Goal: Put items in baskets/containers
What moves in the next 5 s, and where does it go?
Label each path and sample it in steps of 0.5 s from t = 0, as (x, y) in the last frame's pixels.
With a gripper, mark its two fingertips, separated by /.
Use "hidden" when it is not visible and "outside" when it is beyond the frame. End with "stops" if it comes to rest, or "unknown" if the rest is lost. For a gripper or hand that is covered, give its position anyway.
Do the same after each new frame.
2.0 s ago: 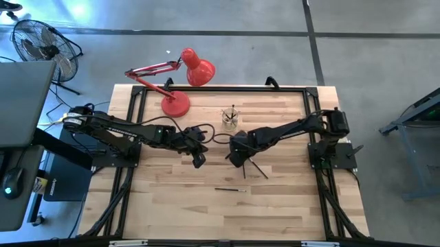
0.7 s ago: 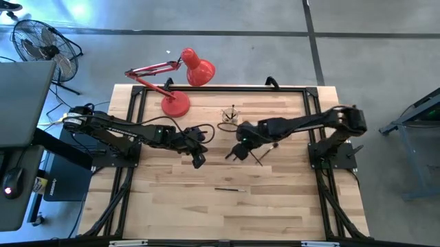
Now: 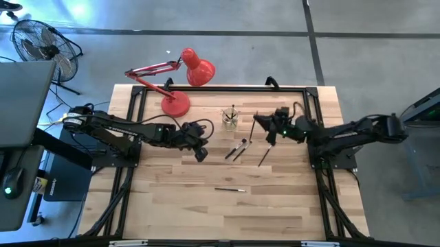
thin black makeup brush: (253, 128) (240, 111) (232, 113) (230, 117) stops
robot's left gripper: (208, 142)/(208, 142) (207, 131)/(207, 131) (207, 131)/(207, 131) (207, 131)/(207, 131) (210, 137)/(210, 137) (217, 164)/(217, 164) (224, 173)/(224, 173) (226, 174)/(226, 174) (226, 173)/(226, 173) (226, 175)/(226, 175) (229, 176)/(229, 176)
robot's right gripper: (253, 117)/(254, 117) (238, 98)/(238, 98) (228, 110)/(228, 108) (228, 107)/(229, 101) (239, 123)/(239, 122) (251, 167)/(251, 166) (255, 189)/(255, 189) (252, 195)/(252, 192) (252, 193)/(252, 187) (247, 193)/(247, 190) (246, 189)/(246, 189)

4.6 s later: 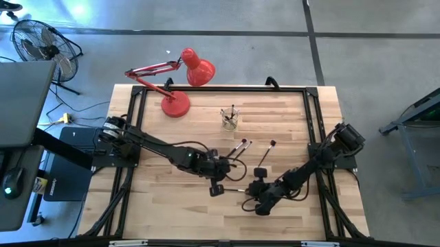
slim silver-tipped makeup brush: (230, 189) (230, 189) (229, 188) (228, 187) (227, 187) (226, 187) hidden (224, 162) (215, 145) (216, 125) (228, 108)
robot's left gripper: (226, 175)/(226, 175) (230, 174)/(230, 174) (230, 175)/(231, 179) (222, 185)/(222, 193) (220, 181)/(220, 187) (219, 184)/(219, 188) (218, 187)/(218, 188) (220, 186)/(220, 186) (216, 165)/(216, 165) (221, 126)/(221, 126) (232, 105)/(232, 106)
robot's right gripper: (247, 192)/(247, 190) (246, 189)/(246, 189) (247, 187)/(247, 187) (245, 188)/(245, 188) (240, 193)/(240, 193) (237, 188)/(237, 188) (236, 187)/(236, 187) (254, 180)/(254, 175) (260, 178)/(261, 174) (253, 172)/(254, 172) (253, 160)/(254, 160)

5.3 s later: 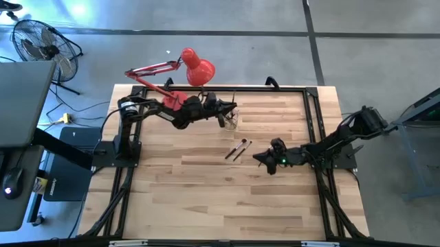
slim silver-tipped makeup brush: (232, 106) (236, 118) stops
robot's left gripper: (236, 104)/(237, 105) (240, 107)/(241, 108) (241, 105)/(241, 107) (241, 102)/(241, 103) (242, 129)/(242, 129) (233, 153)/(233, 153) (221, 160)/(221, 160) (204, 148)/(204, 148) (202, 145)/(202, 145) stops
robot's right gripper: (253, 157)/(253, 157) (253, 156)/(253, 156) (252, 156)/(253, 156) (252, 158)/(252, 158) (253, 163)/(253, 163) (249, 172)/(249, 172) (266, 148)/(266, 148) (262, 150)/(262, 150) (277, 148)/(279, 148) (274, 148)/(280, 147) (272, 145)/(277, 145)

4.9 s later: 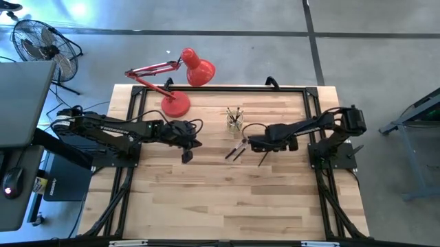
wide-headed makeup brush: (267, 153) (267, 153) (266, 154) (261, 155) (256, 141) (250, 126) (242, 108) (243, 109) (239, 112) (236, 115) (234, 117)
robot's right gripper: (273, 147)/(278, 146) (268, 144)/(273, 144) (267, 146)/(269, 145) (255, 147)/(255, 147) (253, 141)/(253, 141) (248, 124)/(248, 124) (242, 99)/(242, 99) (245, 99)/(245, 99) (236, 104)/(236, 104) (235, 108)/(236, 106) (237, 105)/(240, 99)

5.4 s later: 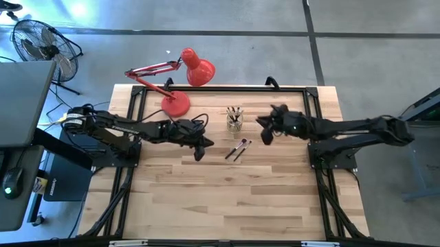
thick makeup brush: (236, 149) (236, 149) (236, 149) (236, 149) (236, 150) (234, 151) (229, 142) (224, 134) (224, 124) (229, 112) (233, 110)
small makeup brush: (243, 151) (243, 151) (243, 151) hidden hidden hidden hidden hidden (247, 159) stops
robot's left gripper: (214, 144)/(214, 144) (220, 141)/(220, 141) (235, 145)/(236, 148) (237, 147)/(239, 151) (235, 152)/(236, 155) (234, 155)/(234, 157) (226, 150)/(227, 151) (225, 140)/(226, 140) (228, 125)/(228, 126) (231, 110)/(232, 111) (234, 111)/(235, 112)
robot's right gripper: (255, 119)/(256, 117) (273, 140)/(273, 139) (275, 144)/(275, 143) (276, 148)/(276, 148) (276, 150)/(276, 150) (276, 148)/(276, 148) (275, 148)/(275, 148) (273, 147)/(273, 146) (270, 146)/(270, 146) (269, 141)/(269, 141) (269, 137)/(269, 137)

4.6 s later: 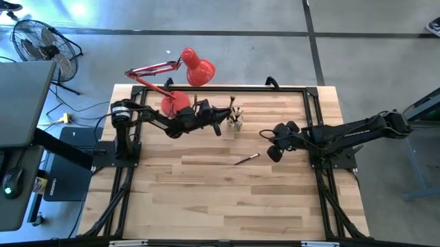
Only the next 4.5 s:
thick makeup brush: (230, 109) (234, 110) (237, 110) (239, 117) (239, 117) (238, 117) (236, 117) stops
robot's left gripper: (231, 110)/(232, 111) (235, 110)/(236, 111) (235, 111)/(237, 113) (235, 111)/(237, 113) (240, 111)/(241, 114) (235, 124)/(235, 124) (232, 126)/(232, 126) (233, 130)/(233, 130) (234, 143)/(234, 143) (231, 164)/(232, 164)
robot's right gripper: (269, 140)/(269, 140) (269, 136)/(269, 136) (269, 137)/(269, 136) (269, 137)/(269, 136) (265, 129)/(265, 129) (252, 119)/(252, 119) (242, 112)/(242, 112) (261, 112)/(261, 112) (268, 146)/(268, 146) (264, 154)/(264, 149)

